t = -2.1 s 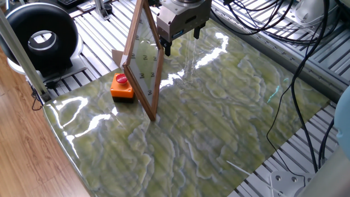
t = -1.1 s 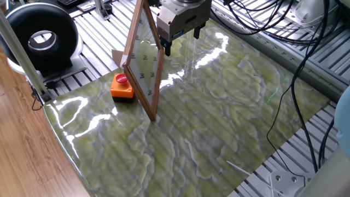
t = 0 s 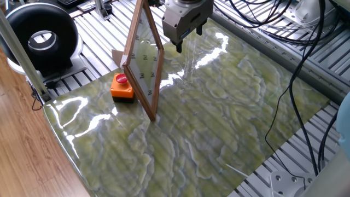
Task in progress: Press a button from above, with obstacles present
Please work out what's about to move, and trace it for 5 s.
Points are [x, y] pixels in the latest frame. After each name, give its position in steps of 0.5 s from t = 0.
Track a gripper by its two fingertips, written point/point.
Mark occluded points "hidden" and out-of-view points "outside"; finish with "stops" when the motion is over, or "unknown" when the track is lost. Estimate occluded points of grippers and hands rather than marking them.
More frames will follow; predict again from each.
robot gripper: [179, 52]/[200, 34] [183, 48]/[197, 37] [185, 46]/[194, 38] [186, 43]/[192, 38] [186, 41]/[190, 38] [186, 38]/[189, 36] [185, 36]/[189, 33] [184, 32]/[187, 29] [178, 21]/[181, 18] [164, 14]/[167, 11] [155, 15]/[158, 12]

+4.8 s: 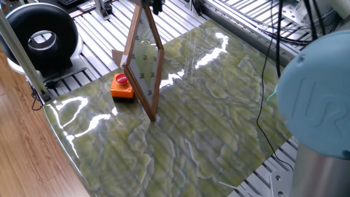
robot gripper: [156, 14]/[159, 11] [153, 15]/[157, 12] [150, 12]/[153, 9] [145, 10]/[148, 7] [133, 12]/[136, 9] [120, 20]/[123, 17] [113, 27]/[116, 24] [111, 35]/[114, 31] stops

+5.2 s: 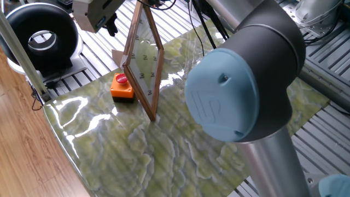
robot gripper: [113, 36]/[116, 32] [111, 37]/[114, 34] [108, 41]/[111, 38] [105, 47]/[109, 43] [103, 52]/[107, 49] [109, 59]/[112, 56] [110, 62]/[114, 59] [112, 65]/[115, 61] [113, 67]/[116, 64] [114, 71]/[117, 68] [114, 74]/[118, 70]

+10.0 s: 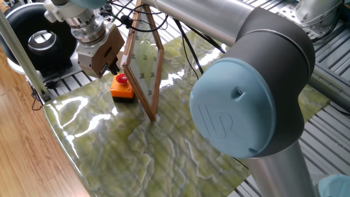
robot gripper: [115, 74]/[118, 71] [116, 75]/[119, 71] [117, 75]/[121, 71] [119, 75]/[123, 71] [121, 75]/[124, 71] [121, 76]/[124, 72] [119, 78]/[123, 74] stops

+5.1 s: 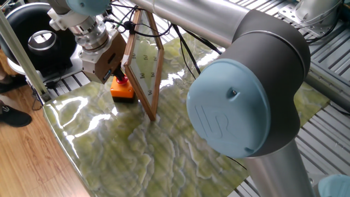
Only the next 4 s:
robot gripper: [121, 80]/[124, 77] [121, 81]/[125, 77] [120, 78]/[123, 74] [117, 72]/[120, 68] [115, 64]/[118, 61] [110, 56]/[113, 53] [105, 50]/[108, 47] [108, 42]/[111, 39] [111, 33]/[115, 31]

